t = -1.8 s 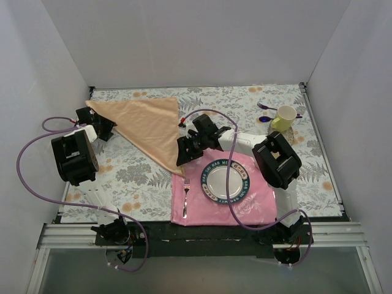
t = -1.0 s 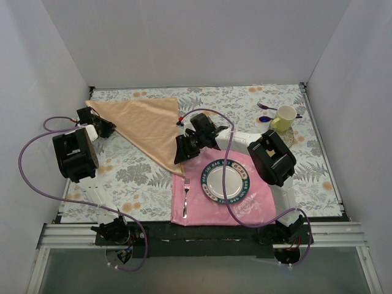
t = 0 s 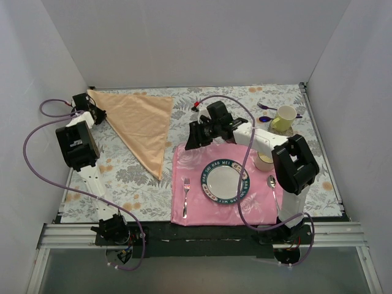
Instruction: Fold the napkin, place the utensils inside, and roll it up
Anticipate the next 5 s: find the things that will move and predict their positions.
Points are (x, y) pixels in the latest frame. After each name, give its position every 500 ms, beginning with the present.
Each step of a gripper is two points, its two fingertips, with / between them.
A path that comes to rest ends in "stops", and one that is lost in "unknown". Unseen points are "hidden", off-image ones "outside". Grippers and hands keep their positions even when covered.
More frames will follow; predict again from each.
peach napkin: (140, 124) (140, 124) (140, 124) (140, 124) (140, 126) (143, 131) (145, 136) stops
robot's left gripper: (104, 118)/(105, 116) (107, 131)/(114, 122) (148, 150)/(149, 150) (156, 163)/(157, 162) (158, 168)/(159, 167) (160, 178)/(161, 177) (161, 184)/(162, 183) (136, 137)/(139, 134) (113, 129)/(114, 128) (107, 119)/(108, 118) (107, 116)/(109, 112)
robot's right gripper: (185, 149)/(190, 147) (194, 151)/(199, 150) (195, 152)/(200, 150) (195, 153)/(201, 151) (196, 154)/(201, 152) (196, 156)/(201, 154) (196, 157)/(201, 155) (163, 171)/(166, 168) (159, 189)/(159, 189) (158, 196)/(158, 196) (155, 191)/(157, 189)

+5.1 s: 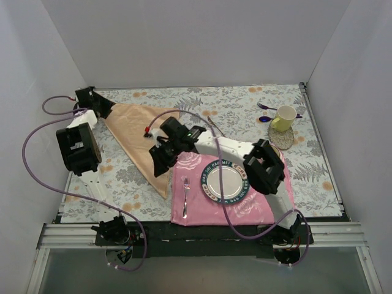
iridescent ornate fork: (222, 130) (222, 131) (223, 135) (223, 135) (223, 135) (223, 135) (219, 131) (189, 103) (133, 121) (122, 132) (122, 133)
robot's left gripper: (112, 109)/(116, 103) (198, 100)/(210, 96) (205, 120)/(219, 118) (210, 119)/(223, 123) (215, 114)/(220, 124) (222, 133)/(224, 141) (223, 129)/(223, 131) (193, 100)/(194, 101) (127, 120)/(128, 119) (120, 131)/(120, 130) (120, 133)/(121, 131)
robot's right gripper: (156, 175)/(159, 171) (227, 123)/(239, 121) (236, 131)/(249, 129) (236, 136)/(249, 134) (236, 136)/(248, 133) (235, 139)/(247, 137) (234, 139)/(246, 137) (232, 135)/(242, 133) (227, 134)/(237, 131) stops

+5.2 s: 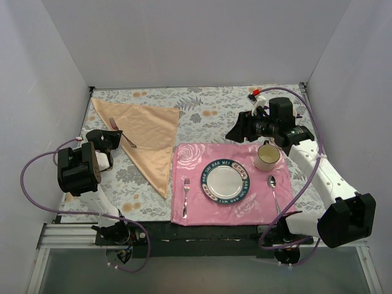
robot's left gripper: (121, 131)/(121, 130) (122, 133)/(123, 132) (123, 135)/(124, 133) (123, 133)/(126, 127) (120, 122)/(123, 118) (135, 130)/(136, 128) (131, 132)/(133, 131) (130, 136)/(131, 135) (128, 137)/(129, 136) (127, 130)/(128, 129) (123, 134)/(124, 134)

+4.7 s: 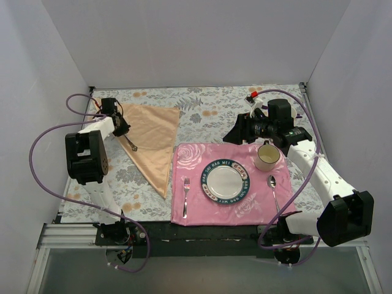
robot's left gripper: (125, 132)/(127, 131) (122, 135)/(123, 134) (127, 134)/(129, 133) (128, 139)/(130, 138) (129, 139)/(131, 138) (130, 142)/(131, 141) (129, 144)/(131, 143) (124, 134)/(129, 130) (110, 125)/(117, 115) (100, 119)/(105, 110) (98, 118)/(102, 109)
robot's right gripper: (223, 139)/(231, 136) (223, 139)/(231, 136) (223, 139)/(230, 137) (222, 139)/(230, 137) (222, 139)/(230, 137) (222, 140)/(229, 137) (221, 139)/(229, 136) (199, 144)/(208, 141) (163, 150)/(170, 147) (158, 164)/(162, 161) (159, 149)/(162, 147)

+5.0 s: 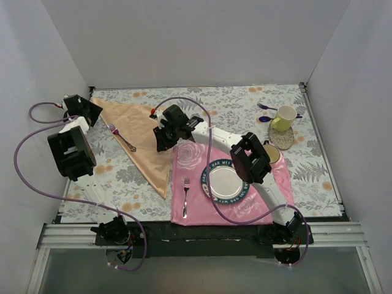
robot's left gripper: (97, 117)/(102, 109) (125, 114)/(132, 104) (146, 137)/(154, 130) (146, 130)/(155, 122) (102, 117)/(106, 108) (96, 117)/(99, 110) (94, 115)/(96, 109) (96, 114)/(97, 113) (96, 110)/(97, 109) (103, 108)/(104, 107) (114, 111)/(116, 110)
robot's right gripper: (158, 150)/(161, 148) (171, 132)/(176, 130) (170, 136)/(171, 135) (170, 132)/(172, 131) (172, 127)/(174, 126) (170, 127)/(171, 127) (170, 127)/(171, 127) (170, 128)/(171, 128) (171, 130)/(171, 130) stops

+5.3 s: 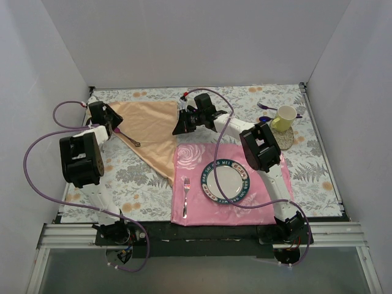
robot's left gripper: (117, 120)/(121, 117) (94, 116)/(100, 101) (94, 117)/(96, 107) (89, 112)/(92, 103) (93, 107)/(94, 105) (95, 104)/(96, 103) (96, 98)/(97, 98) (110, 98)/(111, 97) (116, 108)/(117, 107) (122, 115)/(124, 114) (126, 129)/(134, 122)

